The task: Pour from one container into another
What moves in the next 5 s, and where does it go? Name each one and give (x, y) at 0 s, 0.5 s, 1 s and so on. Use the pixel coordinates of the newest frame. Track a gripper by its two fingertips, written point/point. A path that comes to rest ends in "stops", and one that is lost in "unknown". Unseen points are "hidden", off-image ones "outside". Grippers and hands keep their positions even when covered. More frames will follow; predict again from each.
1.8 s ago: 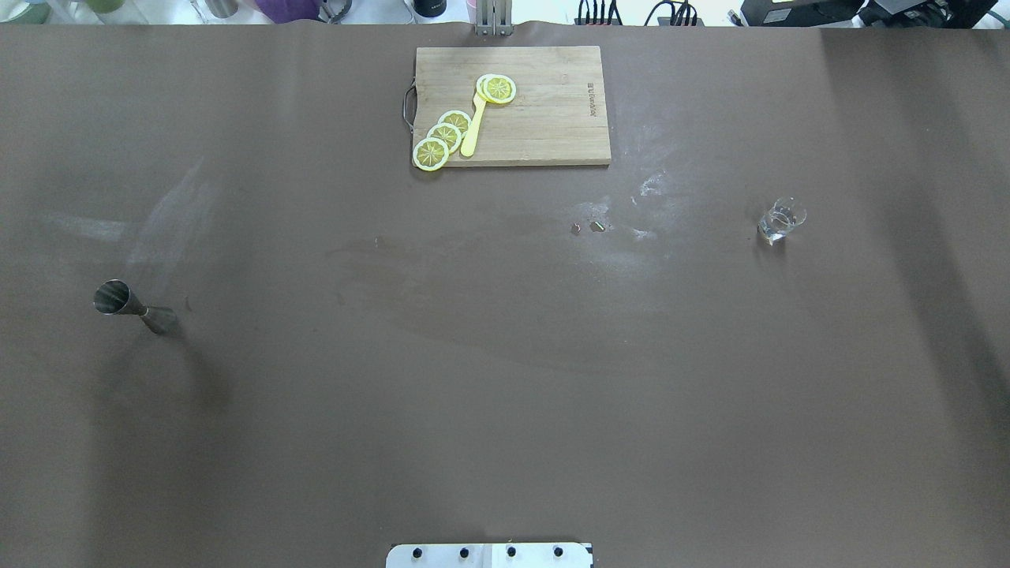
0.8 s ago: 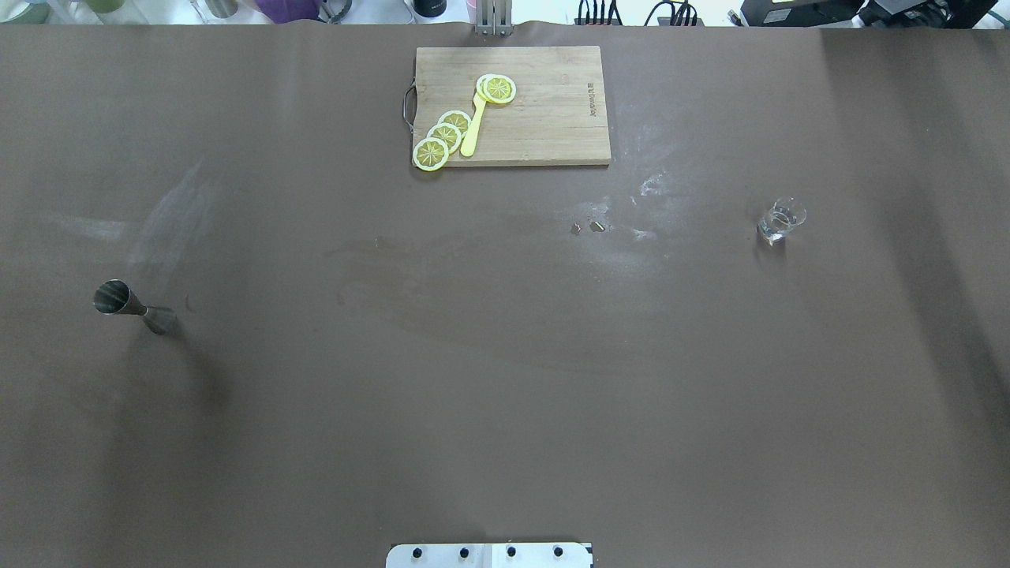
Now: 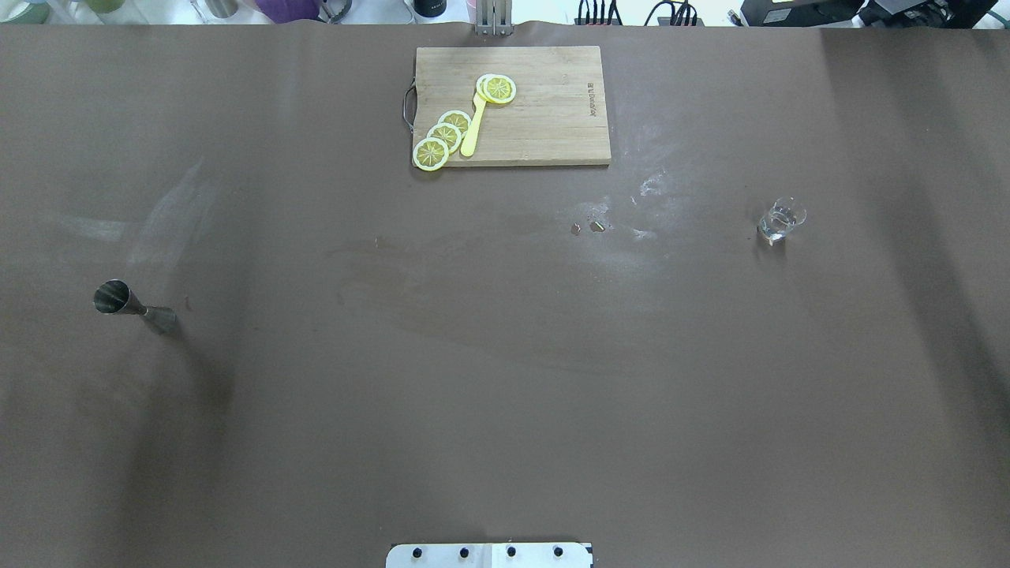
robot's right gripper: outside outside outside outside outside outside (968, 128)/outside (915, 138)/(952, 111) (878, 155)/(911, 122) (874, 178)/(895, 140) (892, 227)/(904, 179)

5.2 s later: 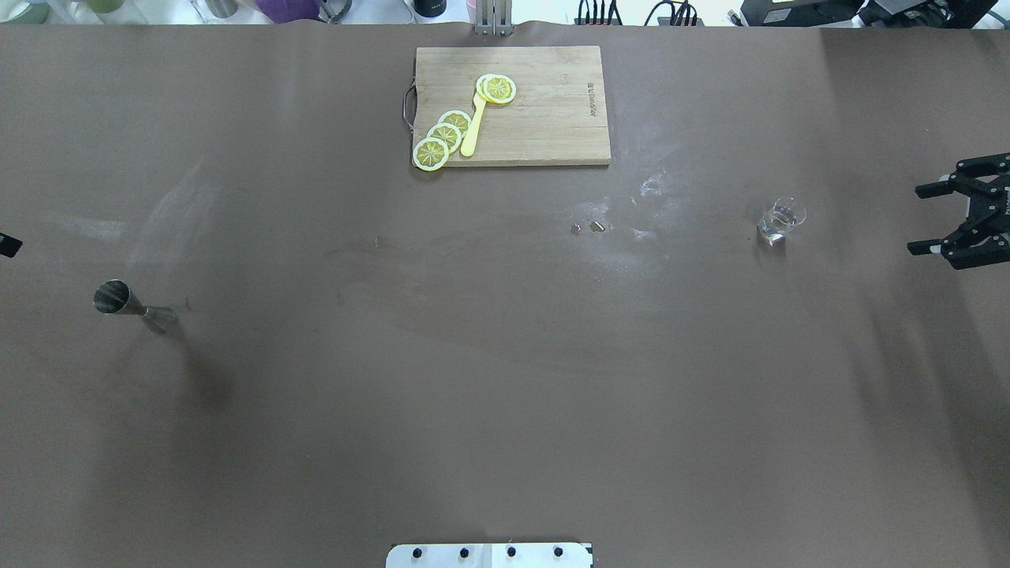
robot's left gripper: outside/(17, 251) outside/(52, 276) (52, 287)/(92, 345) (77, 312)/(104, 375) (69, 333)/(104, 385) (80, 355)/(125, 399) (98, 385)/(145, 425) (93, 411)/(150, 446) (76, 438)/(139, 467) (92, 427)/(153, 450) (101, 396)/(164, 412)
robot's right gripper: (907, 245)/(915, 194) (899, 243)/(901, 188) (848, 230)/(848, 177) (819, 238)/(818, 186) (808, 241)/(806, 190) (794, 235)/(791, 184) (785, 239)/(782, 191) (782, 241)/(780, 197) (777, 242)/(774, 202) (776, 241)/(774, 211) (788, 226)/(787, 200)

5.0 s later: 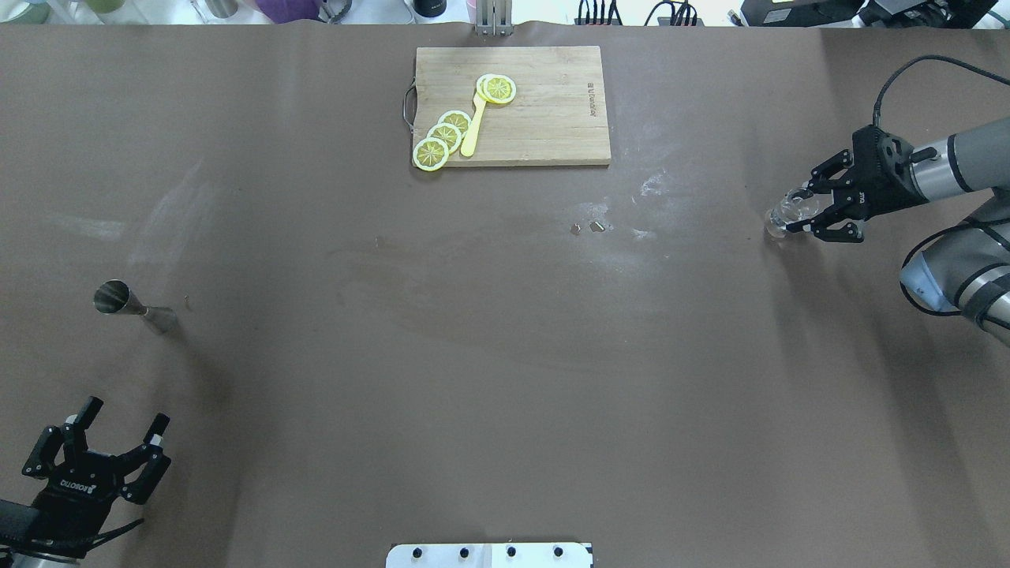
steel jigger: (134, 308) (134, 308) (134, 308) (134, 308) (135, 307) (148, 301) (195, 280) (338, 244) (406, 213) (454, 179) (475, 163)
small clear glass cup: (791, 213) (809, 189) (814, 155) (804, 134) (789, 117) (788, 118) (789, 117) (787, 104) (757, 100) (725, 100) (705, 100)
robot's left gripper: (102, 399)/(165, 415) (98, 368)/(163, 373) (109, 343)/(171, 340) (110, 310)/(170, 301) (111, 294)/(161, 284) (143, 287)/(157, 285) (190, 264)/(204, 261) (329, 230)/(344, 229) (426, 219)/(441, 219) (463, 187)/(477, 187) (466, 159)/(480, 162)
robot's right gripper: (787, 227)/(786, 201) (801, 206)/(801, 180) (804, 175)/(806, 148) (792, 152)/(796, 124) (777, 135)/(781, 106) (777, 137)/(780, 109) (779, 138)/(782, 109) (777, 124)/(780, 94) (758, 113)/(760, 81) (726, 113)/(728, 81) (695, 130)/(695, 95)

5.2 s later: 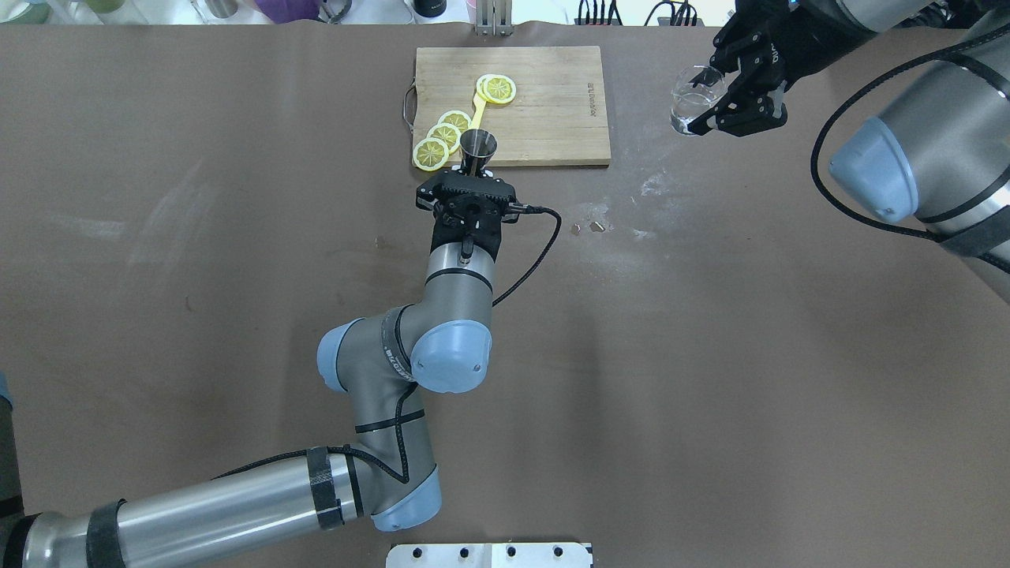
steel jigger: (477, 161) (478, 155) (481, 168) (500, 197) (519, 226) (526, 225) (524, 204) stops
small clear glass cup: (699, 101) (676, 99) (652, 100) (613, 109) (573, 118) (567, 130) (584, 146) (590, 157) (588, 159) (582, 157) (578, 155)
robot's left gripper: (468, 158)/(482, 161) (471, 151)/(485, 153) (467, 172)/(481, 175) (481, 202)/(495, 205) (514, 236)/(528, 241) (520, 220)/(534, 225) (518, 198)/(532, 204) stops
robot's right gripper: (692, 129)/(691, 93) (671, 128)/(668, 92) (634, 124)/(631, 90) (593, 128)/(590, 95) (569, 147)/(566, 113) (572, 155)/(567, 121) (596, 175)/(590, 141) (601, 189)/(595, 155) (602, 193)/(595, 159) (595, 182)/(589, 149) (586, 171)/(581, 139)

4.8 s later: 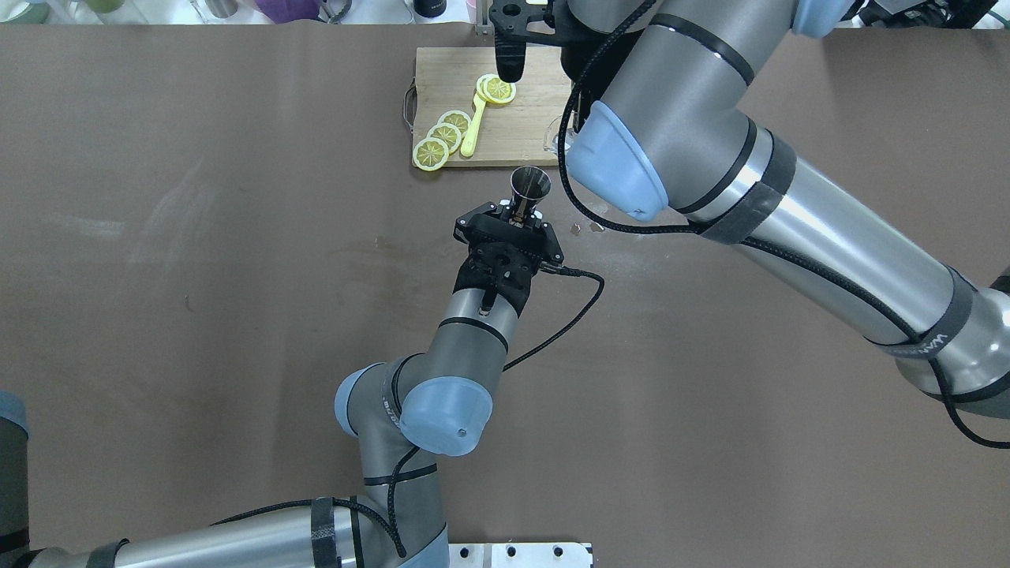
steel jigger: (526, 197) (527, 196) (535, 196) (532, 196) (529, 196) hidden hidden hidden (527, 194) (529, 192) (507, 185)
small clear glass cup: (578, 155) hidden hidden hidden hidden hidden hidden hidden hidden hidden (661, 71)
robot's left gripper: (520, 194)/(534, 199) (527, 191)/(540, 197) (535, 191)/(549, 196) (529, 194)/(543, 199) (529, 192)/(543, 198) (528, 191)/(542, 197) (527, 191)/(541, 197) (527, 191)/(541, 197) (527, 191)/(540, 197) (526, 190)/(540, 196) (507, 177)/(520, 183)
robot's right gripper: (586, 172)/(582, 140) (591, 173)/(585, 141) (596, 170)/(588, 139) (600, 169)/(590, 138) (594, 180)/(584, 150) (595, 192)/(585, 163) (587, 193)/(578, 164) (585, 194)/(575, 166) (588, 183)/(576, 155) (606, 159)/(594, 129) (654, 111)/(641, 78)

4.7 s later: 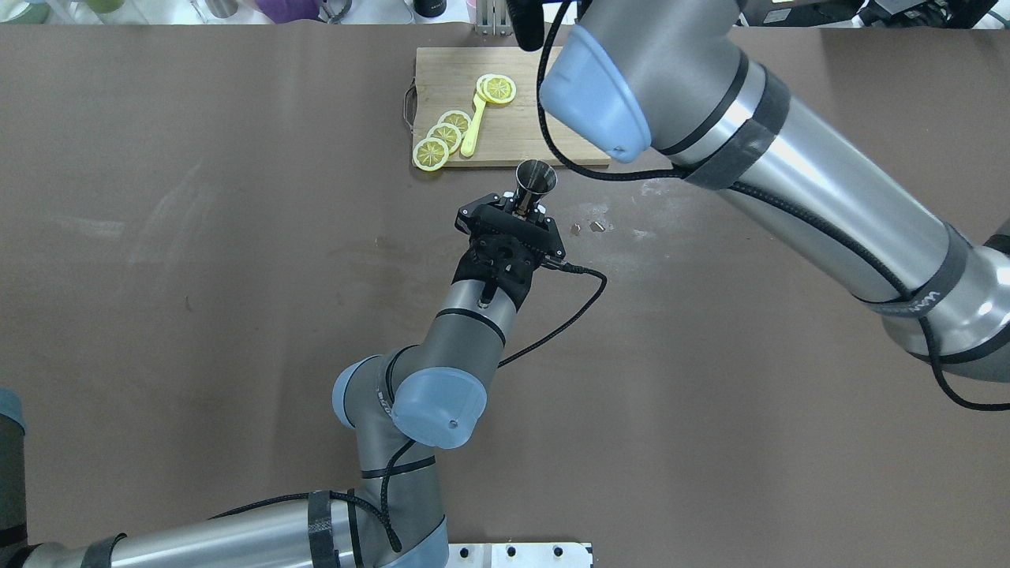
steel jigger: (530, 191) (493, 181) (462, 179) (386, 191) (267, 204) (150, 218) (115, 229) (92, 239) (92, 249) (100, 260) (110, 273)
small clear glass cup: hidden (661, 71) (698, 58) (733, 74) (776, 122) (817, 171) (813, 200) (789, 233) (757, 260) (748, 275) (745, 286)
robot's left gripper: (525, 186)/(538, 192) (488, 175)/(502, 182) (449, 172)/(462, 179) (358, 187)/(372, 195) (230, 213)/(244, 219) (163, 208)/(178, 212) (123, 219)/(138, 220) (99, 225)/(114, 225) (99, 234)/(113, 233) (108, 247)/(122, 245) (115, 257)/(129, 255)
robot's right gripper: (622, 138)/(609, 107) (673, 102)/(660, 68) (713, 88)/(701, 53) (743, 110)/(732, 75) (774, 152)/(764, 118) (812, 196)/(801, 163) (817, 221)/(810, 189) (783, 250)/(779, 219) (743, 280)/(741, 251) (739, 294)/(737, 265) (737, 303)/(734, 274)

